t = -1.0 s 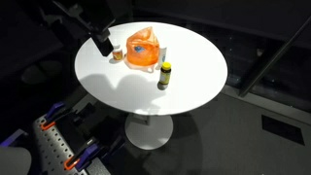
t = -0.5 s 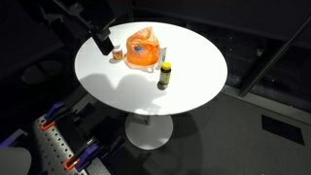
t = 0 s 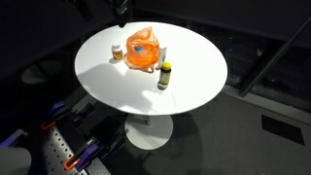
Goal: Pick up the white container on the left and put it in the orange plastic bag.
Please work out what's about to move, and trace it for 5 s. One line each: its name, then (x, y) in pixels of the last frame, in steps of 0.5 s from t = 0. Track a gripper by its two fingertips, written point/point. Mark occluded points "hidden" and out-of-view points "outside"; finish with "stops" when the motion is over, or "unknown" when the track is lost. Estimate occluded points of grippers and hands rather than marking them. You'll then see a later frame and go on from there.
white bottle with orange label: (117, 52) (117, 52) (117, 52) (117, 52) (117, 52) (117, 52) (117, 52) (117, 52) (117, 52) (118, 51) (123, 46)
gripper: (124, 28)/(93, 23) (131, 27)/(107, 19) (133, 33)/(113, 25) (136, 43)/(120, 35) (136, 45)/(121, 37) (131, 47)/(116, 41) (128, 46)/(114, 42) (125, 47)/(111, 44) (122, 48)/(110, 46) (120, 47)/(114, 46) (126, 41)/(120, 40)

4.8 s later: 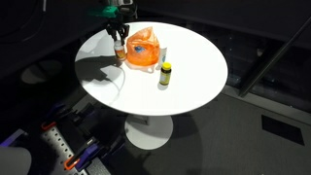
white bottle with orange label: (120, 51) (128, 38) (138, 24) (148, 31) (150, 40) (150, 48) (150, 50) (149, 51) stops
gripper: (123, 45)/(117, 44) (131, 32)/(125, 31) (143, 21)/(136, 18) (152, 27)/(146, 24) (157, 36)/(151, 33) (156, 44)/(150, 41) (156, 47)/(150, 44) (159, 44)/(147, 38) (159, 33)/(145, 27) (156, 29)/(140, 24) (149, 27)/(135, 21)

